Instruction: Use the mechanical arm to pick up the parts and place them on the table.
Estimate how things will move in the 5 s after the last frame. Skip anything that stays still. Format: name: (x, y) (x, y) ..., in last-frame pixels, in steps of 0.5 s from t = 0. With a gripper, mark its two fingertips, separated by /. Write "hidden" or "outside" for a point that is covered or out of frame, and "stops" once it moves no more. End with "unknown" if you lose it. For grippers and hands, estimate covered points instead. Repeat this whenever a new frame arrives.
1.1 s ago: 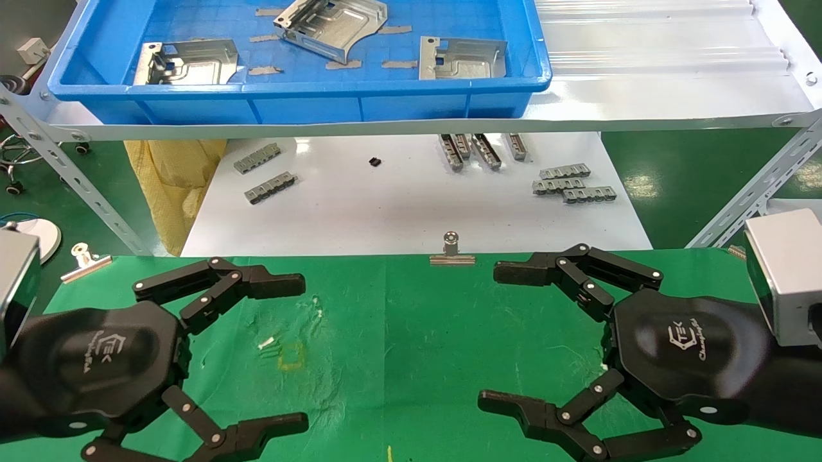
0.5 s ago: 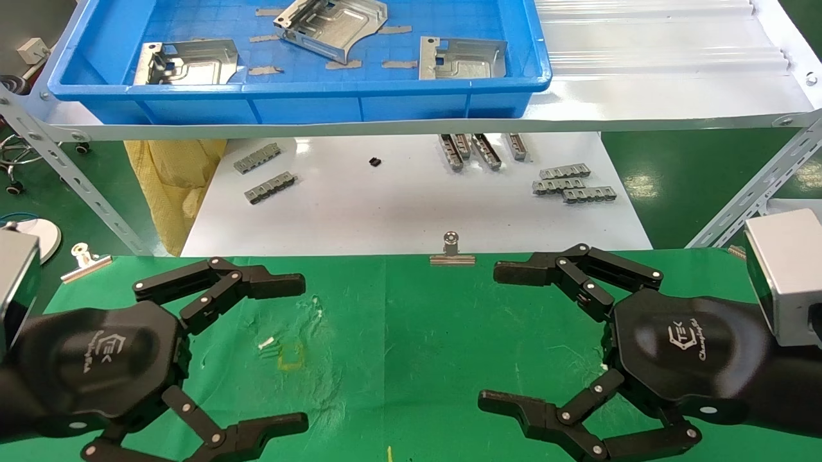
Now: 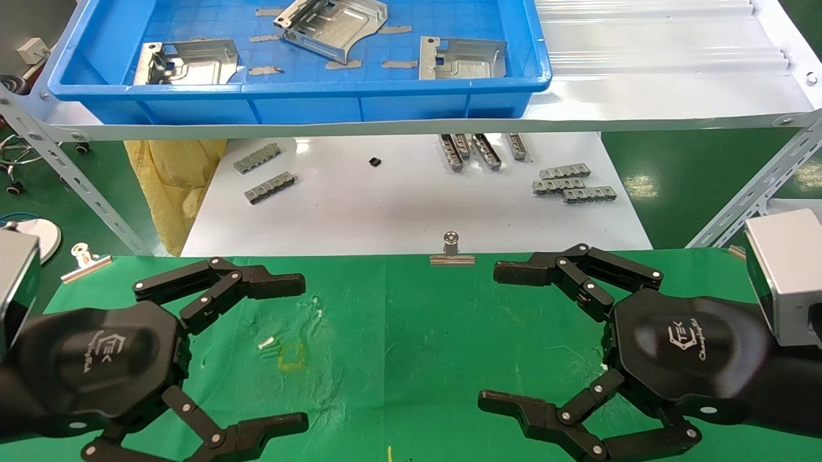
robot's left gripper: (309, 397)/(304, 286) (309, 397)/(304, 286) (309, 397)/(304, 286) (309, 397)/(304, 286) (309, 397)/(304, 286) (309, 397)/(304, 286) (322, 329)/(310, 230) (355, 40)/outside (335, 1)/outside (322, 6)/outside (322, 1)/outside
robot's right gripper: (533, 383)/(533, 283) (533, 383)/(533, 283) (533, 383)/(533, 283) (533, 383)/(533, 283) (530, 380)/(532, 285) (520, 363)/(522, 295) (512, 340)/(513, 312) (511, 328)/(511, 322) (511, 328)/(511, 323) (511, 329)/(511, 322) (512, 341)/(514, 311)

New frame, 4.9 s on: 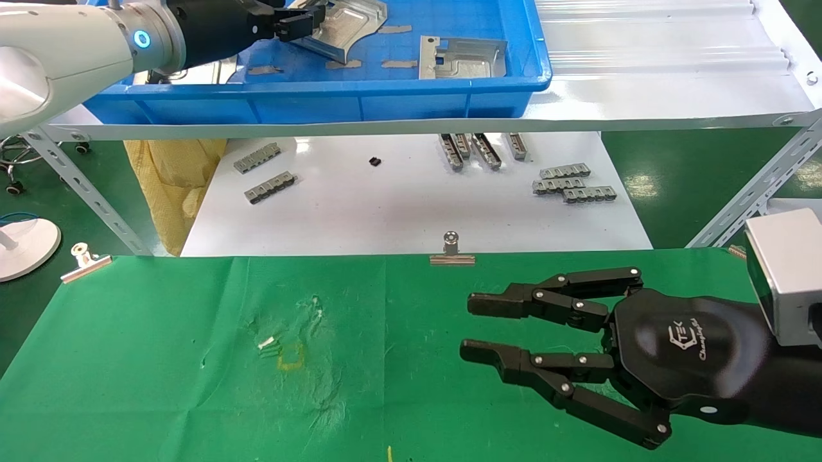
stamped metal bracket: (333, 26) (333, 26) (329, 0) (310, 141) (291, 281) (281, 358) (290, 343) stops
robot's left gripper: (322, 2)/outside outside outside (333, 29)/(328, 19) (300, 249)/(300, 239) (296, 310)/(296, 301) (297, 311)/(297, 297) (282, 321)/(275, 285) (285, 319)/(274, 265) (292, 310)/(277, 247) (298, 315)/(282, 242)
robot's right gripper: (512, 337)/(513, 314) (518, 360)/(520, 297) (529, 379)/(531, 285) stops

